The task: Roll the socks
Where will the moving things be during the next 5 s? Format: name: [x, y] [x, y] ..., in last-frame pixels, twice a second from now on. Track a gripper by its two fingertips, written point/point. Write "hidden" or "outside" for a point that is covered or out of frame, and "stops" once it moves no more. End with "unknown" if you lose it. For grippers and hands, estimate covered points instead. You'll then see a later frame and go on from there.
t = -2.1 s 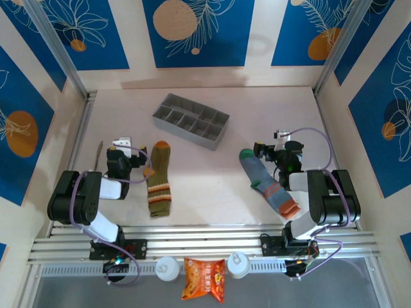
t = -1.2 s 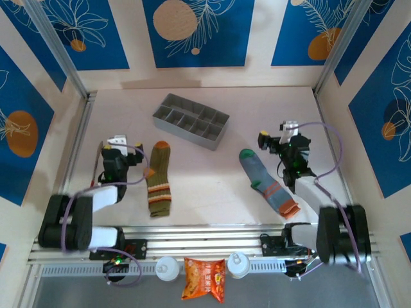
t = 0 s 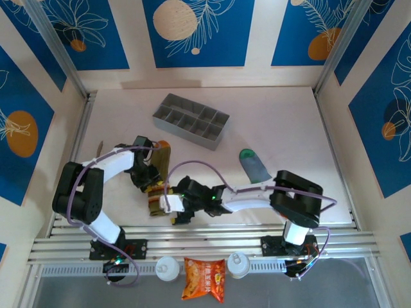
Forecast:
robot's left gripper: [151, 189]/[159, 184] [152, 187]/[160, 182] [151, 184]/[161, 178] [139, 194]/[149, 182] [148, 217]/[153, 200] [154, 215]/[158, 201] [155, 214]/[157, 208] stops
robot's right gripper: [172, 217]/[171, 196] [166, 216]/[163, 204] [165, 206]/[164, 205] [165, 206]/[165, 206] [165, 209]/[165, 208] [163, 208]/[163, 208] [162, 210]/[162, 210] [168, 221]/[168, 207] [162, 214]/[162, 200] [165, 216]/[164, 203] [163, 213]/[163, 204]

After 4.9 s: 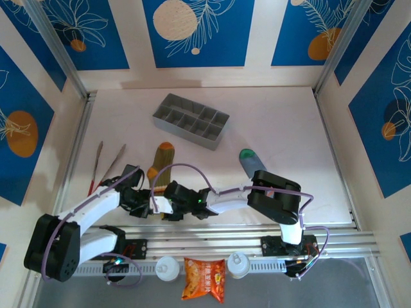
robot's left gripper: [156, 211]/[157, 209] [156, 211]/[157, 209] [150, 211]/[155, 198] [154, 203]/[156, 195] [157, 203]/[159, 198] [160, 201]/[160, 199] [160, 201]/[160, 200] [160, 201]/[160, 199] [159, 200]/[160, 199] [148, 202]/[153, 190] [149, 210]/[154, 196]
robot's right gripper: [163, 213]/[163, 204] [165, 208]/[165, 208] [170, 206]/[170, 205] [167, 205]/[167, 205] [166, 205]/[167, 205] [166, 206]/[168, 203] [178, 209]/[180, 198] [167, 210]/[165, 200] [166, 201]/[166, 198] [165, 202]/[165, 201] [165, 204]/[166, 202]

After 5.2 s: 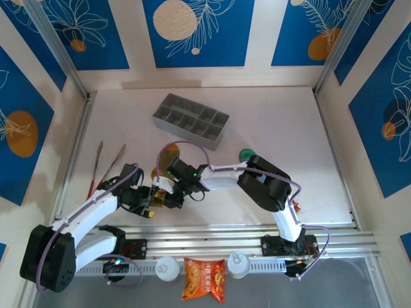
robot's left gripper: [153, 211]/[158, 198] [157, 209]/[157, 207] [160, 207]/[160, 206] [160, 207]/[160, 205] [159, 206]/[160, 205] [159, 206]/[160, 205] [157, 206]/[158, 205] [147, 205]/[152, 190] [152, 209]/[156, 198] [153, 212]/[157, 201] [153, 204]/[156, 191]
robot's right gripper: [164, 205]/[164, 204] [164, 207]/[164, 207] [175, 213]/[177, 203] [171, 209]/[171, 197] [170, 209]/[169, 196] [169, 205]/[169, 199] [168, 205]/[168, 204] stops

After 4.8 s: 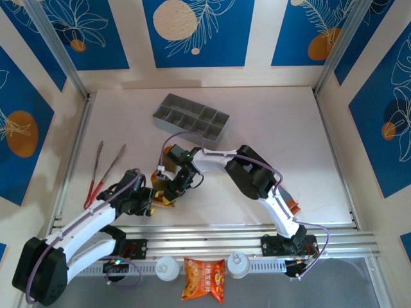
robot's left gripper: [153, 207]/[157, 196] [154, 207]/[157, 195] [158, 202]/[158, 202] [163, 202]/[163, 201] [162, 202]/[162, 201] [162, 201]/[162, 200] [153, 206]/[158, 192] [153, 208]/[159, 195] [161, 206]/[164, 196] [159, 203]/[163, 188] [159, 208]/[163, 195]
robot's right gripper: [166, 203]/[167, 203] [166, 203]/[167, 203] [166, 203]/[167, 203] [172, 205]/[175, 198] [171, 209]/[169, 194] [172, 201]/[171, 197] stops

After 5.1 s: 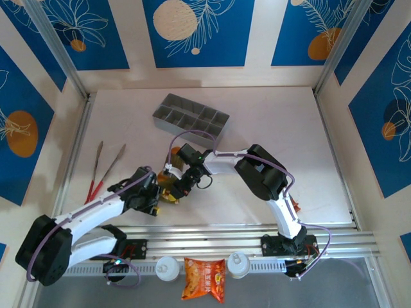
robot's left gripper: [159, 208]/[163, 194] [161, 206]/[165, 192] [165, 201]/[166, 198] [169, 201]/[170, 199] [169, 201]/[170, 198] [162, 206]/[166, 195] [154, 206]/[159, 186] [159, 200]/[162, 186] [162, 198]/[162, 198] [166, 199]/[167, 198] [166, 199]/[167, 197]
robot's right gripper: [172, 199]/[172, 199] [172, 199]/[172, 199] [173, 200]/[173, 200] [185, 209]/[186, 197] [177, 204]/[176, 194] [172, 198]/[172, 197] [169, 196]/[169, 196] [170, 196]/[170, 195] [170, 198]/[171, 198] [182, 208]/[184, 196] [176, 206]/[175, 192]

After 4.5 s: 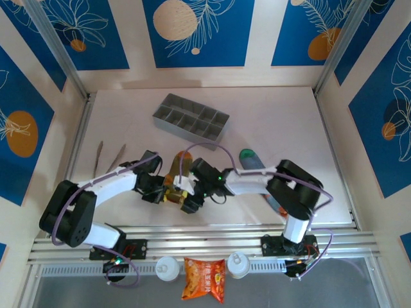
olive striped sock: [177, 178] [175, 179] [172, 179] [165, 186] [165, 185] [167, 186] [169, 186] [171, 186] [171, 186] [168, 186] [162, 192]
robot's left gripper: [166, 199]/[167, 198] [166, 199]/[167, 197] [164, 200]/[165, 196] [149, 210]/[155, 194] [153, 206]/[158, 191] [158, 212]/[162, 199] [162, 204]/[163, 203] [163, 205]/[164, 203] [163, 204]/[164, 202] [162, 203]/[163, 202] [149, 210]/[155, 192]
robot's right gripper: [181, 208]/[184, 196] [176, 206]/[175, 192] [174, 198]/[174, 197] [167, 207]/[167, 206] [169, 204]/[169, 203] [169, 204]/[169, 203] [169, 206]/[171, 202] [182, 209]/[183, 192] [175, 208]/[173, 193] [172, 202]/[172, 200] [163, 210]/[162, 208]

